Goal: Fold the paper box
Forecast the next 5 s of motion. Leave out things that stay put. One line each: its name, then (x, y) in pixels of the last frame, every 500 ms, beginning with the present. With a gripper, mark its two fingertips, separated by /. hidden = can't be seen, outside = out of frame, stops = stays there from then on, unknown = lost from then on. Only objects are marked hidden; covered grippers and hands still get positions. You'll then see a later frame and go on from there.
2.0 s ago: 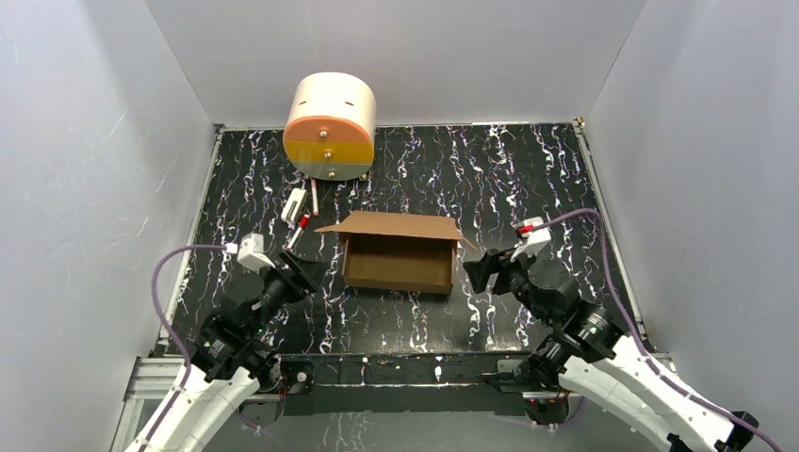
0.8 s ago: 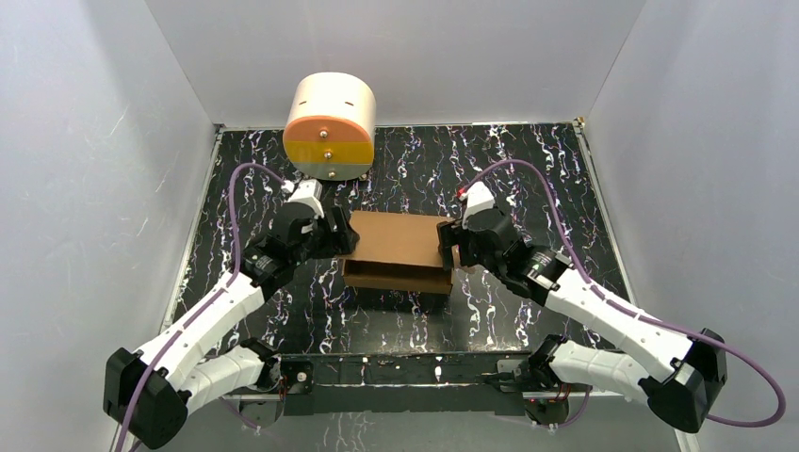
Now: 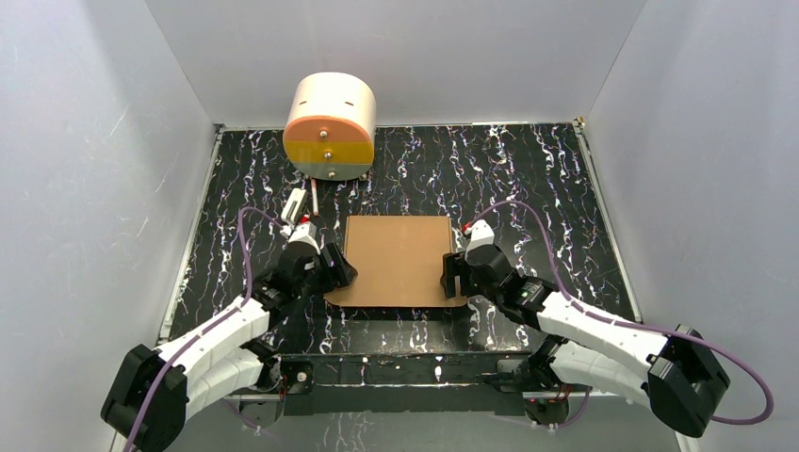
robot's left gripper: (331, 278)/(354, 271) (337, 272)/(358, 265) (330, 253)/(354, 244) (292, 239)/(323, 239) (275, 247)/(311, 246) (262, 246)/(298, 242) (266, 246)/(301, 242) (263, 235)/(298, 234) (259, 226)/(296, 226) (275, 237)/(310, 239) (279, 238)/(314, 241)
robot's right gripper: (442, 279)/(469, 271) (442, 272)/(468, 265) (430, 260)/(457, 243) (404, 305)/(420, 272) (399, 311)/(400, 278) (395, 290)/(393, 275) (397, 280)/(397, 280) (394, 279)/(394, 279) (397, 253)/(397, 253) (391, 232)/(391, 232) (385, 235)/(386, 222)

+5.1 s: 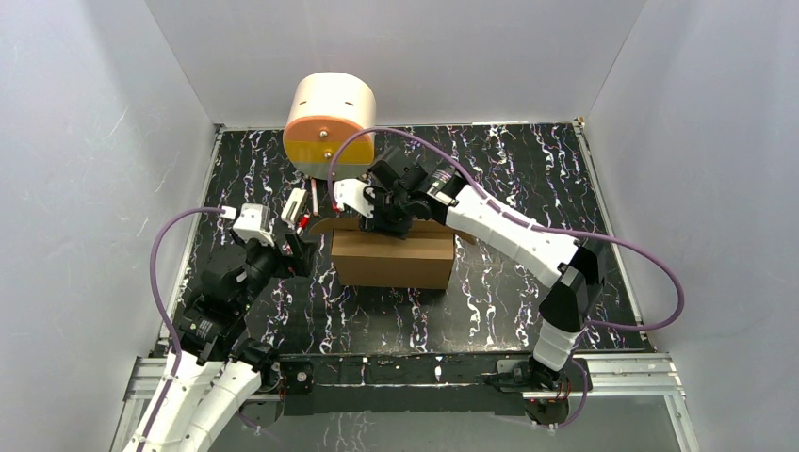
robot's left gripper: (281, 237)/(315, 241) (281, 235)/(316, 241) (287, 230)/(321, 235) (293, 226)/(326, 233) (310, 219)/(335, 229) (324, 218)/(339, 225) (321, 221)/(332, 226) (325, 226)/(326, 227) stops
robot's right gripper: (384, 234)/(386, 217) (395, 214)/(407, 190) (438, 227)/(458, 207) (462, 242)/(479, 228) (462, 233)/(470, 227) (462, 230)/(462, 230) (461, 230)/(461, 230) (456, 232)/(456, 232) (451, 230)/(451, 230) stops

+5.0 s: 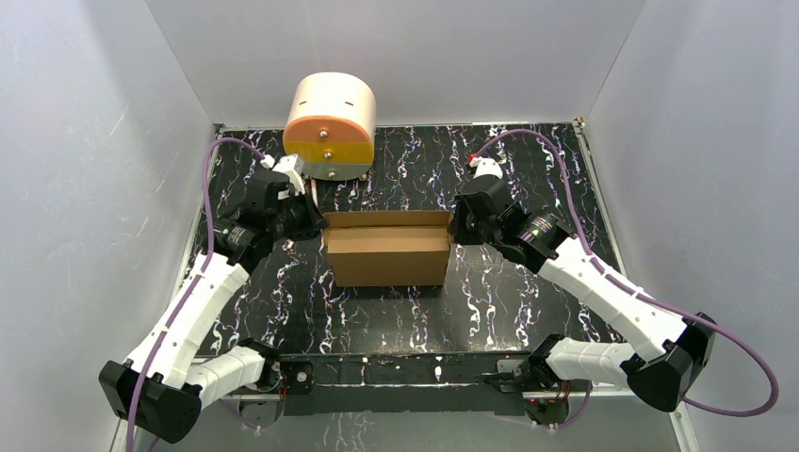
robot's left gripper: (328, 224)/(329, 224) (328, 224)/(330, 224) (329, 224)/(330, 224) (324, 225)/(325, 225) (324, 226)/(326, 226) (324, 233)/(326, 233) (323, 244)/(330, 243) (314, 255)/(339, 252) (303, 236)/(330, 228) (314, 229)/(336, 221) (323, 238)/(338, 232)
robot's right gripper: (450, 228)/(450, 228) (449, 229)/(449, 229) (450, 232)/(450, 232) (449, 233)/(449, 233) (448, 233)/(448, 233) (446, 239)/(446, 239) (442, 243)/(448, 242) (433, 248)/(458, 241) (434, 229)/(464, 224) (434, 221)/(459, 220) (434, 233)/(454, 233)

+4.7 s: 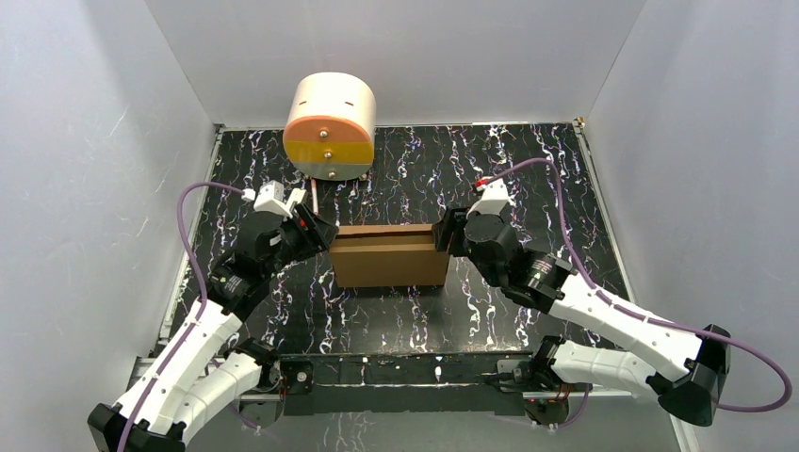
robot's left gripper: (318, 234)/(336, 227) (323, 243)/(338, 236) (328, 249)/(339, 242) (333, 247)/(340, 240) (334, 245)/(341, 239) (336, 242)/(339, 235) (335, 241)/(337, 235) (335, 240)/(337, 235) (326, 239)/(334, 234) (323, 212)/(344, 217) (360, 205)/(381, 230)
robot's right gripper: (435, 225)/(457, 224) (434, 238)/(453, 238) (435, 241)/(454, 241) (442, 230)/(462, 231) (453, 230)/(463, 231) (455, 235)/(459, 235) (453, 236)/(458, 234) (450, 243)/(456, 242) (448, 241)/(456, 239) (462, 236)/(489, 224) (496, 245)/(533, 230)

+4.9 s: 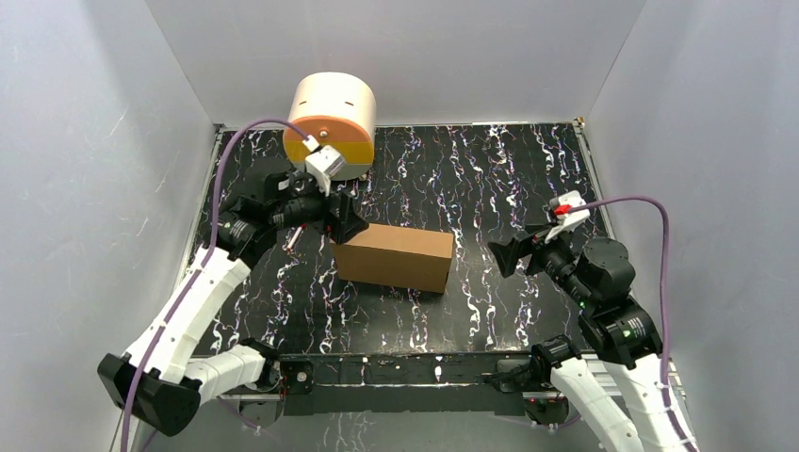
brown cardboard box: (392, 257) (392, 257) (392, 257) (399, 255) (406, 236) (410, 228) (412, 236) stops
robot's left gripper: (346, 204)/(369, 224) (383, 223)/(396, 255) (388, 228)/(394, 260) (399, 232)/(402, 259) (403, 209)/(407, 236) (409, 217)/(413, 241) (409, 230)/(414, 264) (398, 224)/(417, 259) (328, 205)/(363, 208) (276, 227)/(312, 220) (231, 248)/(270, 242)
robot's right gripper: (489, 240)/(524, 225) (503, 255)/(540, 239) (505, 259)/(542, 243) (506, 259)/(543, 243) (510, 257)/(548, 243) (510, 257)/(548, 243) (510, 257)/(548, 243) (510, 257)/(549, 243) (512, 257)/(550, 243) (516, 255)/(556, 243) (521, 249)/(562, 241)

